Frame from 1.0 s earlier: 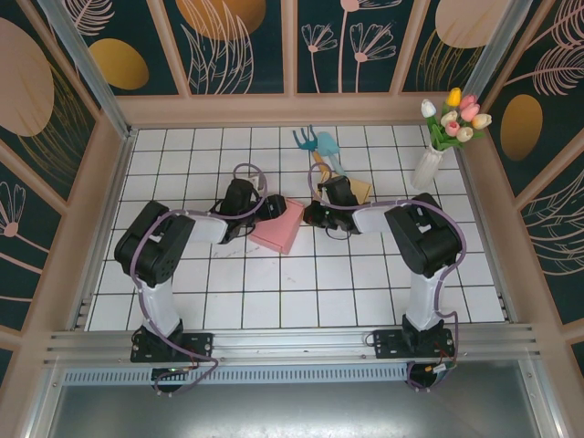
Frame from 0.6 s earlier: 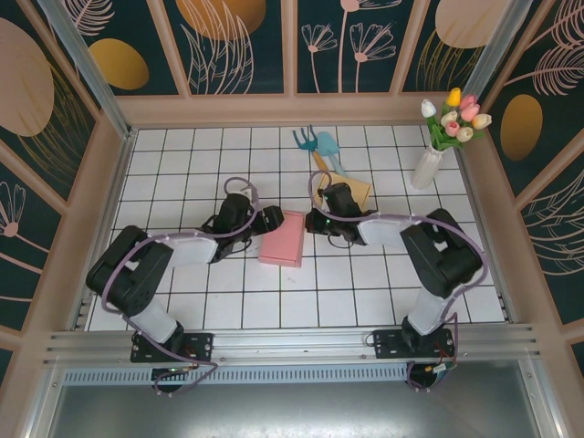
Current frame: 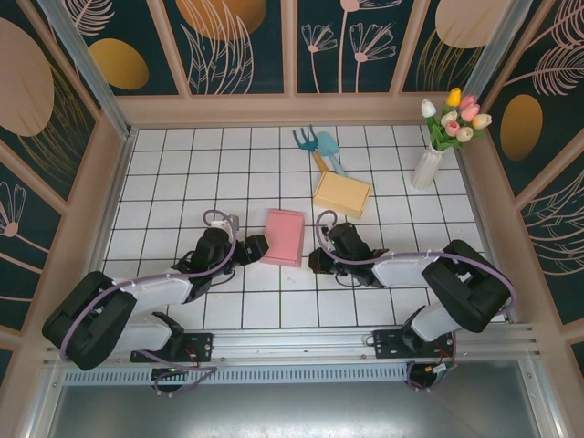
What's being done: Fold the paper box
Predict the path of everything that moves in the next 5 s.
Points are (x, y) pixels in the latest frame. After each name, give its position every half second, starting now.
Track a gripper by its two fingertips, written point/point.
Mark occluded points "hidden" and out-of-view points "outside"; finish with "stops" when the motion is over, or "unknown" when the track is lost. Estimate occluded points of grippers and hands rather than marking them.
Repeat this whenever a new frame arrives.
pink paper box: (283, 238) (283, 238) (285, 238) (288, 236) (288, 236) (290, 237) (292, 233) (283, 217) (276, 201) (276, 195) (277, 194)
robot's left gripper: (251, 245)/(266, 241) (257, 250)/(273, 246) (265, 250)/(280, 245) (253, 238)/(269, 230) (248, 250)/(262, 244) (254, 261)/(268, 254) (268, 245)/(283, 238) (255, 209)/(270, 199) (246, 190)/(261, 180) stops
robot's right gripper: (310, 260)/(311, 260) (304, 261)/(304, 261) (299, 263)/(299, 263) (299, 259)/(303, 259) (306, 213)/(328, 209) (295, 215)/(314, 209) (301, 216)/(316, 213) (295, 213)/(310, 212) (283, 192)/(298, 191) (290, 184)/(308, 184) (295, 195)/(313, 194)

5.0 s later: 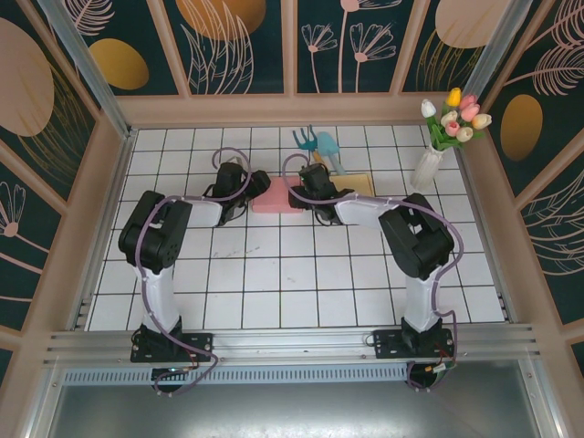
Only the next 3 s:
robot's left gripper: (249, 187)/(264, 178) (220, 182)/(246, 173) (165, 212)/(198, 202) (156, 213)/(191, 205) (148, 206)/(181, 198) stops
robot's right gripper: (295, 194)/(313, 193) (303, 195)/(323, 192) (361, 200)/(394, 200) (418, 216)/(449, 228) (400, 199)/(430, 206) (392, 197)/(422, 201) (392, 197)/(423, 201)

